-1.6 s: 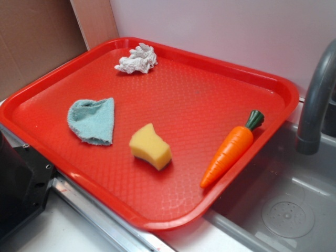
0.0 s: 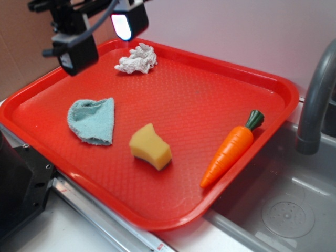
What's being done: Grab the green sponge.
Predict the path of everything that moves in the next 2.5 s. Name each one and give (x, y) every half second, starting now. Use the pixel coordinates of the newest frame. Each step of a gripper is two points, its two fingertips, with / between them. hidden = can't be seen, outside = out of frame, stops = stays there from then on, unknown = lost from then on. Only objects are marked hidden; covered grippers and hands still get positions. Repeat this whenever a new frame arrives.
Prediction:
yellow sponge with green scouring pad: (151, 147) (151, 147) (151, 147) (147, 135) (140, 115) (135, 99)
robot's right gripper: (138, 40)/(102, 66) (145, 73)/(112, 106) (161, 114)/(143, 152) (176, 142)/(154, 176) (169, 144)/(154, 167) (147, 89)/(148, 105)

